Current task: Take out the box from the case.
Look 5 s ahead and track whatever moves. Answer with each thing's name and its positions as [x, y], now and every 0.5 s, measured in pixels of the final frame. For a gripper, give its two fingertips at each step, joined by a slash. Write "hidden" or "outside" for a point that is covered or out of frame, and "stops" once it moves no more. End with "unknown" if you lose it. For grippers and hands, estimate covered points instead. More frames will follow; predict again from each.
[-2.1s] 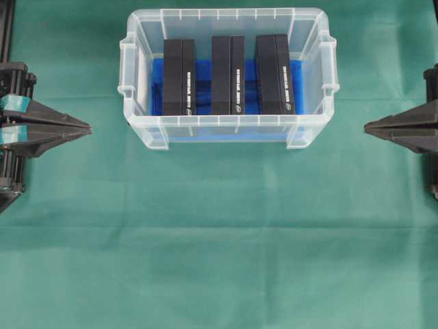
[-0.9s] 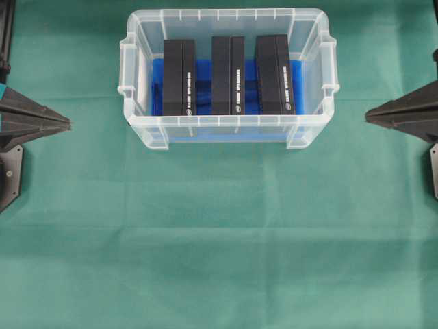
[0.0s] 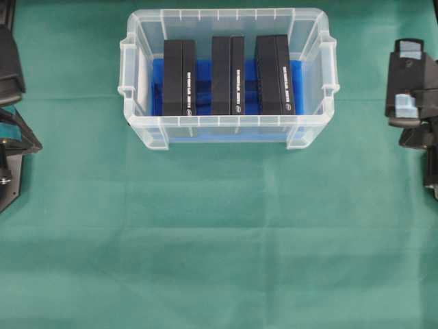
left gripper: [42, 145]/[40, 149] [38, 146]/[36, 150] [28, 139]/[25, 145] [18, 123]/[16, 129] [16, 102]/[15, 109] [18, 90]/[12, 95] [25, 91]/[7, 93] [32, 93]/[2, 90] [36, 93]/[0, 89] stops
right gripper: [399, 141]/[400, 145] [402, 142]/[404, 146] [412, 136]/[422, 135] [418, 118]/[435, 113] [416, 89]/[437, 83] [415, 69]/[437, 63] [414, 68]/[437, 61] [414, 66]/[437, 58] [413, 65]/[437, 56] [413, 64]/[437, 56] [364, 55]/[418, 49]

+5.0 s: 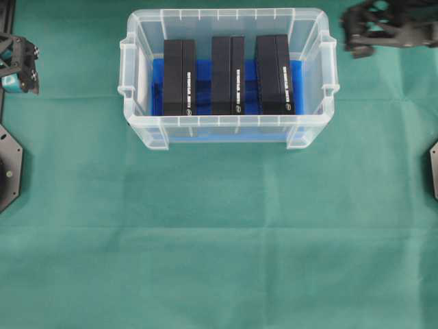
left gripper: [36, 92]/[0, 87] [35, 92]/[0, 87] [32, 92]/[0, 87] [31, 93]/[0, 88] [30, 93]/[0, 88] [30, 93]/[0, 88] [30, 93]/[0, 89] [29, 95]/[0, 90] stops
right gripper: [363, 55]/[417, 49] [270, 51]/[326, 47] [222, 57]/[277, 53] [212, 59]/[267, 56] [210, 60]/[265, 57] [207, 62]/[262, 59] [203, 70]/[258, 66] [202, 77]/[256, 73] [202, 84]/[255, 80] [204, 86]/[251, 82] [208, 80]/[248, 77]

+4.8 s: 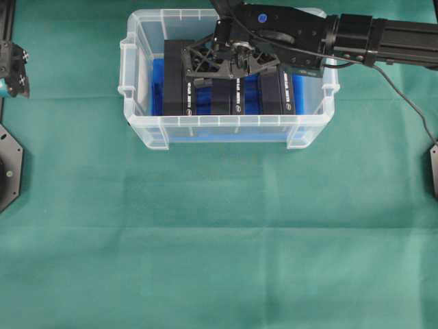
black box: [228, 84] [228, 76] [227, 68] [227, 60] [229, 51] [231, 42] [233, 33] [233, 75] [234, 121] [234, 184] [236, 203]
right gripper: [208, 84]/[248, 82] [207, 73]/[248, 70] [207, 61]/[247, 59] [206, 49]/[247, 47] [207, 39]/[250, 37] [207, 28]/[252, 26] [208, 18]/[255, 16] [209, 63]/[255, 60] [210, 113]/[256, 111] [210, 184]/[257, 181] [213, 207]/[259, 204]

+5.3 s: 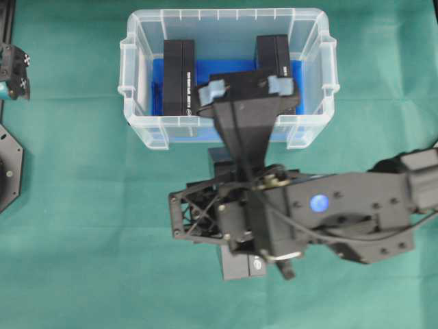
black box: [237, 215] [233, 234] [230, 239] [231, 238] [232, 234] [232, 230] stops
right gripper: [214, 221]/[261, 217] [213, 238]/[253, 235] [211, 242]/[248, 239] [211, 241]/[249, 238] [207, 243]/[253, 239] [201, 242]/[258, 236] [203, 223]/[266, 218] [247, 213]/[306, 208] [320, 208]/[366, 202] [392, 203]/[426, 197] [415, 125]/[437, 119]

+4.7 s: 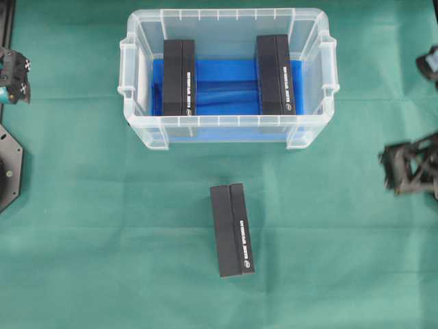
left gripper: [29, 102]/[0, 97] [29, 101]/[0, 97] [29, 101]/[0, 97] [30, 98]/[0, 94] [43, 88]/[0, 83] [119, 61]/[67, 58] [194, 56]/[141, 54] [200, 59]/[146, 56] [201, 63]/[148, 60] [201, 73]/[150, 69] [203, 76]/[153, 73]
right gripper: [412, 186]/[437, 181] [417, 84]/[437, 77] [408, 56]/[437, 47] [408, 56]/[437, 47] [409, 56]/[437, 47] [408, 55]/[437, 47] [407, 53]/[437, 45] [412, 55]/[437, 46] stops

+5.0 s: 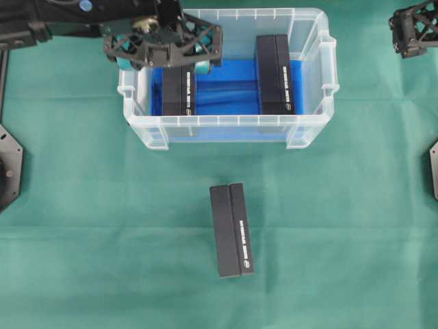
black box: [179, 86] [178, 86] [176, 87] [175, 86] [176, 83] [176, 80] [166, 67] [157, 56] [156, 56] [156, 56] [156, 68]
left gripper: [203, 76]/[153, 73] [200, 84]/[154, 81] [198, 92]/[155, 90] [196, 97]/[155, 95] [197, 91]/[155, 89] [198, 85]/[155, 83] [188, 62]/[145, 60] [178, 42]/[135, 40] [177, 42]/[134, 40] [177, 42]/[134, 40] [177, 55]/[133, 53]

